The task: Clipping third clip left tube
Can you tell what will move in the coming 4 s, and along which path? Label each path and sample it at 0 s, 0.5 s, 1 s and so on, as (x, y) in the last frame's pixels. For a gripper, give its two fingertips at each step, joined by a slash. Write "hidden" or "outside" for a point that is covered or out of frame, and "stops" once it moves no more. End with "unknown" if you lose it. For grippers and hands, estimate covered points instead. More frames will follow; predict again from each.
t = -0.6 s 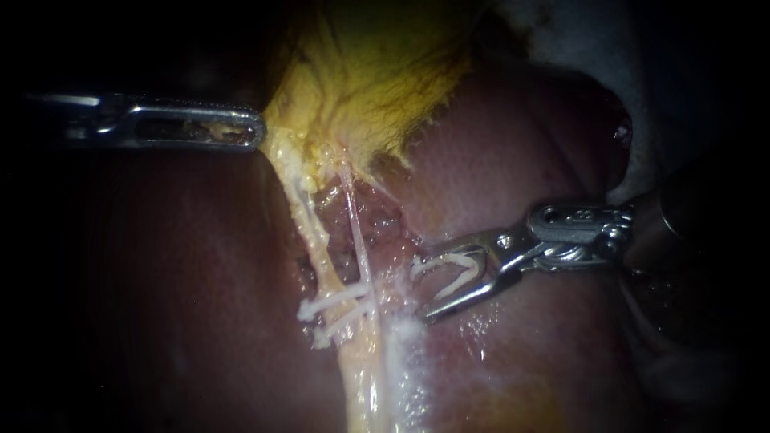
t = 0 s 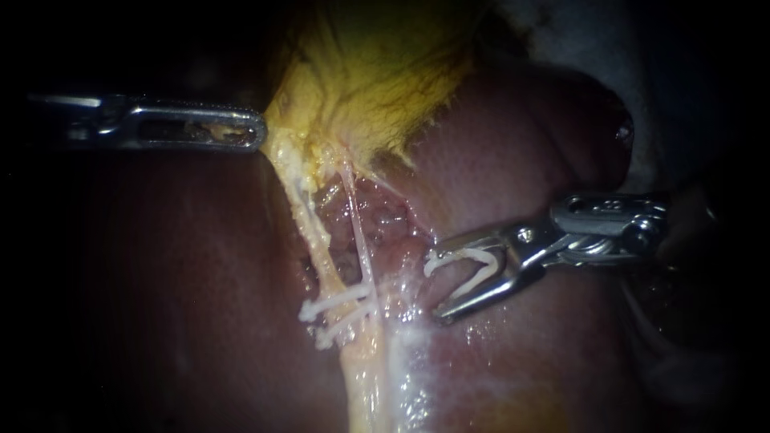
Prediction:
white surgical clip: (463, 274) (434, 273) (404, 272) (374, 271) (354, 269) (330, 265) (306, 259) (297, 249) (289, 238)
right gripper: (431, 253)/(437, 319) (401, 253)/(405, 316) (371, 253)/(374, 314) (342, 253)/(343, 312) (319, 258)/(323, 310) (294, 255)/(300, 303) (271, 248)/(278, 291) (264, 244)/(267, 275) (257, 239)/(255, 259)

